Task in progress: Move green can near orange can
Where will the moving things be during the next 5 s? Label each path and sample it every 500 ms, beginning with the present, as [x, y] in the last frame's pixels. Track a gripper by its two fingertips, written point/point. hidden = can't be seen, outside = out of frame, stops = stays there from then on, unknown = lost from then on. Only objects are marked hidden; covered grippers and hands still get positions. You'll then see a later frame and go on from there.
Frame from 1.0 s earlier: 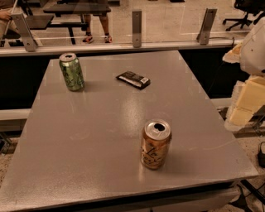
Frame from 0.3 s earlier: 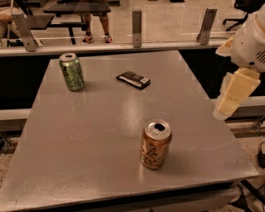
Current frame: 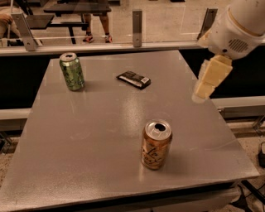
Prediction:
green can: [72, 72] [71, 72] [72, 72] [72, 72] [72, 72] [72, 72] [72, 72] [71, 73] [70, 72] [83, 73] [96, 73]
robot gripper: [198, 100]/[199, 43] [161, 78]/[171, 29] [134, 73]/[142, 29] [110, 73]/[117, 32] [90, 76]/[98, 37] [75, 78]/[84, 42] [68, 78]/[80, 45] [67, 75]/[75, 54] [66, 73]/[73, 58] [81, 75]/[87, 59] [95, 77]/[101, 59]

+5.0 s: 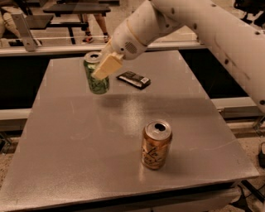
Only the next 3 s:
green can: [96, 73] [115, 83] [132, 94] [140, 104] [145, 109] [149, 112] [153, 115]
robot gripper: [95, 77]/[101, 59] [115, 86]/[120, 68] [133, 97]/[137, 76] [142, 107]/[145, 84] [149, 113]/[149, 89] [154, 116]/[153, 91] [159, 120]/[157, 94]

